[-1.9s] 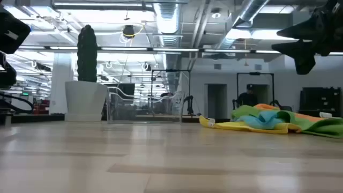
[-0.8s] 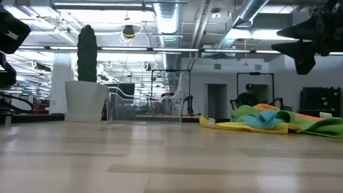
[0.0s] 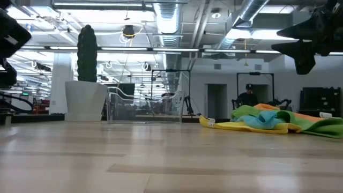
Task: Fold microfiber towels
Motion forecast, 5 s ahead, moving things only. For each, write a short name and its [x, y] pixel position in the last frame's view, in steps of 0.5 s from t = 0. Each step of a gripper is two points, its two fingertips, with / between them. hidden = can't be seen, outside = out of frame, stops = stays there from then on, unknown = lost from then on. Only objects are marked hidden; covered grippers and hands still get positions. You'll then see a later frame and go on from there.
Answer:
robot's left gripper: outside [42, 27]/outside [68, 51]/[67, 22] [68, 58]/[71, 33] [69, 63]/[72, 38] [78, 35]/[76, 9] [82, 16]/outside outside outside outside outside
robot's right gripper: [276, 36]/[271, 49] [276, 36]/[271, 49] [275, 36]/[271, 49] [274, 32]/[271, 50] [270, 33]/[268, 50] [263, 11]/[263, 26] [242, 28]/[249, 34] [241, 28]/[248, 32] [244, 52]/[250, 54] [246, 84]/[250, 84] [253, 91]/[250, 90]

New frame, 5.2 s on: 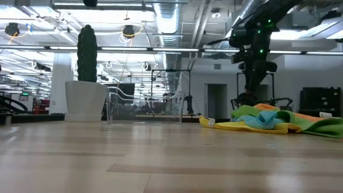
green microfiber towel: [289, 120] [289, 120] [289, 120] [289, 120] [287, 118] [267, 103] [228, 70] [217, 49] [207, 53] [198, 39] [201, 39]
robot's left gripper: outside outside outside outside outside outside [138, 5]/outside [142, 4]/outside [145, 14]/outside [156, 37]/[165, 15] [167, 50]/[176, 27]
robot's right gripper: [251, 93]/[248, 92] [249, 101]/[244, 100] [241, 106]/[236, 104] [248, 110]/[243, 109] [250, 109]/[250, 109] [233, 69]/[233, 69] [215, 20]/[215, 20] outside outside outside outside

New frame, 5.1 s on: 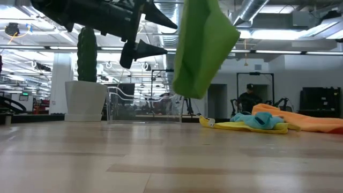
green microfiber towel: [202, 39] [191, 33] [191, 32] [188, 28] [189, 25] [182, 20] [185, 20] stops
robot's left gripper: [168, 51]/[177, 28] [166, 53]/[176, 32] [159, 63]/[170, 50] [160, 63]/[171, 48] [157, 65]/[169, 52] [157, 66]/[170, 53] [168, 72]/[179, 66] [167, 71]/[178, 67] [170, 59]/[180, 56] [162, 68]/[171, 68] [158, 68]/[167, 69]

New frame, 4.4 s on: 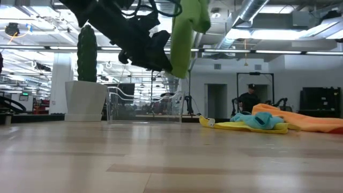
green microfiber towel: [188, 19] [187, 20] [187, 21] [187, 21] [187, 21] [187, 23] [180, 36] [171, 44] [163, 49] [129, 54] [134, 78]
robot's left gripper: [161, 69]/[171, 68] [157, 70]/[165, 71] [164, 61]/[173, 60] [162, 60]/[171, 61] [162, 63]/[170, 64] [167, 68]/[168, 68] [144, 34]/[144, 34] [106, 8]/[106, 8] outside outside outside

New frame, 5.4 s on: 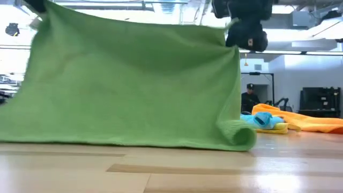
green microfiber towel: [131, 88] [136, 103] [126, 113] [115, 119] [115, 119] [115, 119] [115, 119] [116, 119] [120, 116] [135, 101] [137, 87]
robot's left gripper: [45, 14]/[45, 14] [56, 61]/[56, 61] [61, 76]/[61, 76] [64, 75]/[64, 75] [65, 74]/[65, 74] [67, 74]/[67, 74] [67, 74]/[67, 74] [67, 74]/[67, 74] [58, 75]/[58, 75] [54, 46]/[54, 46] [50, 18]/[50, 18]
robot's right gripper: [228, 49]/[228, 51] [222, 66]/[223, 68] [218, 99]/[218, 101] [218, 99]/[212, 100] [230, 103]/[213, 98] [229, 125]/[213, 117] [225, 124]/[210, 117] [222, 123]/[213, 119] [210, 92]/[210, 92] [230, 57]/[229, 57] [229, 17]/[228, 17]

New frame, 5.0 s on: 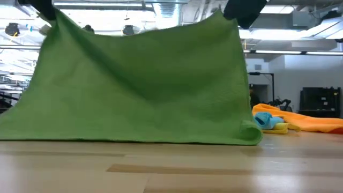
green microfiber towel: [137, 87] [137, 67] [139, 76] [139, 95] [138, 117] [135, 117] [126, 125] [133, 122] [137, 121] stops
robot's left gripper: [50, 18]/[50, 18] outside outside [48, 39]/[48, 39] [60, 71]/[60, 71] [46, 72]/[46, 72] [42, 68]/[42, 68] [27, 91]/[27, 91] [17, 79]/[17, 79] [11, 86]/[11, 86] [9, 101]/[9, 101]
robot's right gripper: [229, 17]/[228, 17] outside outside [257, 69]/[257, 69] [221, 64]/[221, 64] [192, 65]/[192, 66] [182, 98]/[182, 98] [202, 105]/[202, 106] [206, 64]/[206, 65] [228, 72]/[227, 73] [217, 76]/[216, 77]

